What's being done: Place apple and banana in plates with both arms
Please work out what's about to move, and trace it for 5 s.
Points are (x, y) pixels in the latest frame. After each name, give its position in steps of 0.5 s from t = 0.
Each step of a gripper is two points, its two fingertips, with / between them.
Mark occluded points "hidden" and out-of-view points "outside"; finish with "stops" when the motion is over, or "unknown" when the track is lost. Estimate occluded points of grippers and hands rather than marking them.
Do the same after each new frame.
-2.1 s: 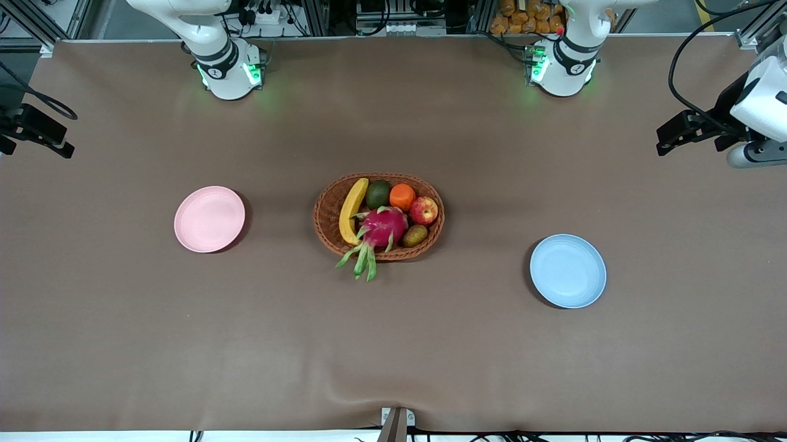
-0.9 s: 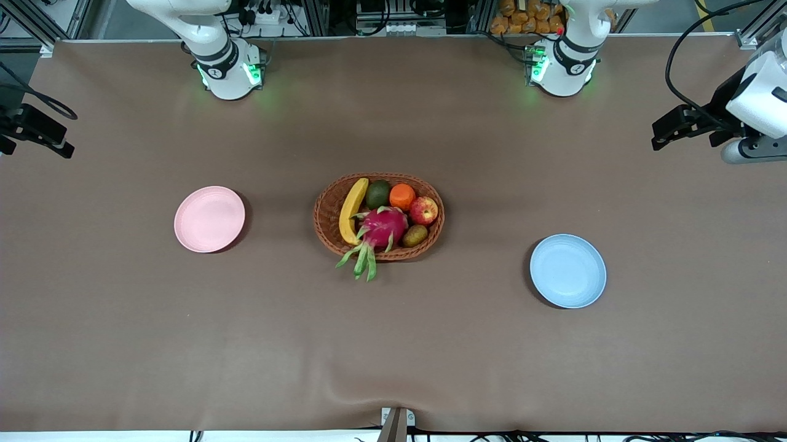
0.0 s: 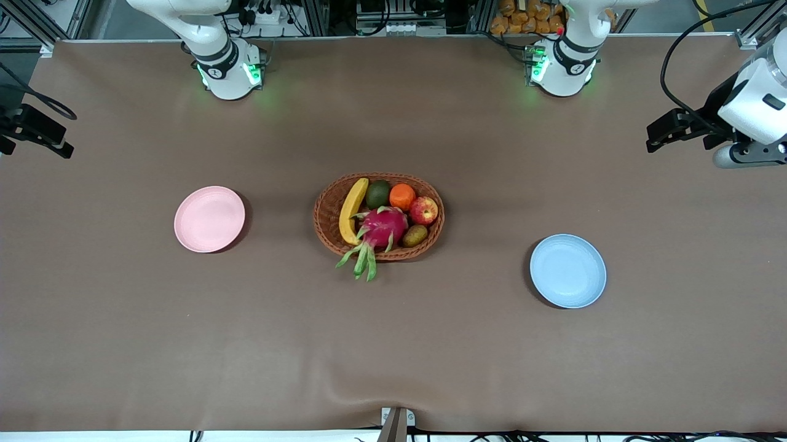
robot's left gripper: (651, 149)/(702, 145) (649, 150)/(700, 146) (649, 151)/(700, 148) (645, 155)/(696, 151) (637, 159)/(687, 156) (636, 160)/(685, 157) (633, 162)/(682, 159) (620, 173)/(667, 169) (574, 193)/(618, 185) (501, 209)/(540, 197) (444, 214)/(477, 198)

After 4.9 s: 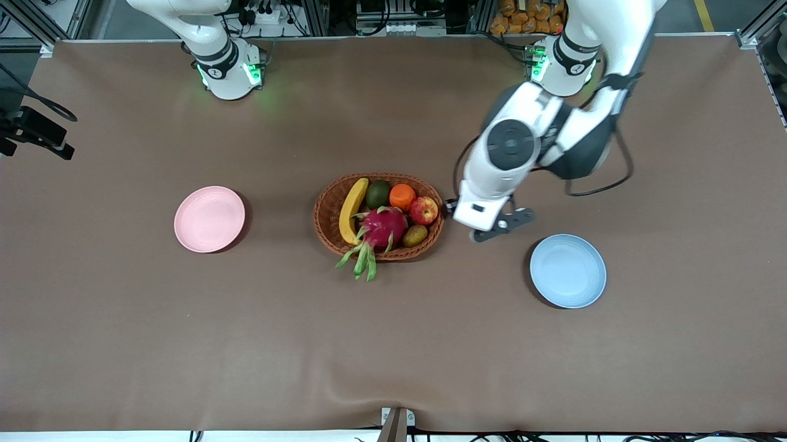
red apple: (423, 210) (423, 210) hidden hidden hidden hidden hidden (497, 221) (544, 236) (590, 254) (584, 261)
robot's left gripper: (453, 214)/(487, 199) (418, 215)/(449, 199) (412, 217)/(442, 202) (411, 216)/(440, 200) (412, 216)/(440, 201) (414, 217)/(435, 205) (416, 219)/(438, 207) (465, 224)/(489, 209) (543, 245)/(569, 232) (592, 264)/(617, 254) (577, 268)/(601, 259)
robot's right gripper: (15, 151)/(69, 155) (14, 151)/(67, 155) (14, 151)/(67, 155) (13, 151)/(67, 155) (13, 151)/(66, 155) (14, 151)/(68, 155) (15, 151)/(68, 155) (21, 150)/(74, 153) (85, 164)/(134, 162) (185, 186)/(223, 190) (251, 187)/(281, 200)

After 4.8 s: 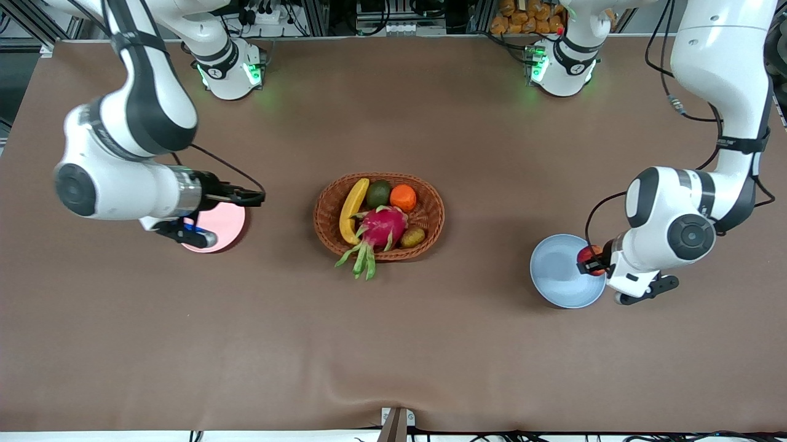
red apple: (592, 260) (576, 263) (582, 266) (589, 269) stops
yellow banana: (352, 210) (352, 210) (352, 210) (352, 210) (351, 210) (350, 212) (347, 212) (333, 207) (299, 207) (233, 215) (212, 219)
robot's left gripper: (584, 266)/(608, 257) (569, 269)/(592, 261) (566, 272)/(597, 260) (566, 269)/(599, 258) (572, 257)/(610, 246) (587, 244)/(629, 232) (610, 220)/(656, 206) (625, 192)/(674, 177) (633, 176)/(684, 160) (630, 168)/(680, 153) (641, 162)/(694, 152)
robot's right gripper: (229, 186)/(262, 196) (277, 186)/(303, 200) (310, 191)/(330, 205) (329, 198)/(346, 210) (337, 197)/(353, 208) (344, 199)/(357, 208) (346, 201)/(355, 208) (341, 192)/(351, 198) (296, 191)/(308, 197) (226, 204)/(239, 207) (192, 208)/(204, 210)

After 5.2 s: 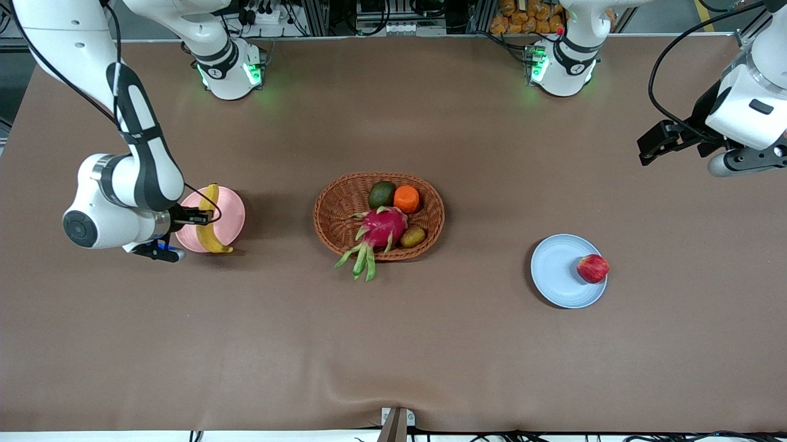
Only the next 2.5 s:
robot's left gripper: (644, 161)/(698, 153) (666, 159)/(720, 154) (654, 153)/(708, 152) (654, 141)/(708, 141) (664, 141)/(717, 139) (664, 142)/(717, 139)
robot's right gripper: (198, 210)/(210, 212) (187, 210)/(213, 215) (142, 225)/(178, 228) (78, 177)/(127, 174) (60, 144)/(109, 143) (60, 140)/(110, 138)

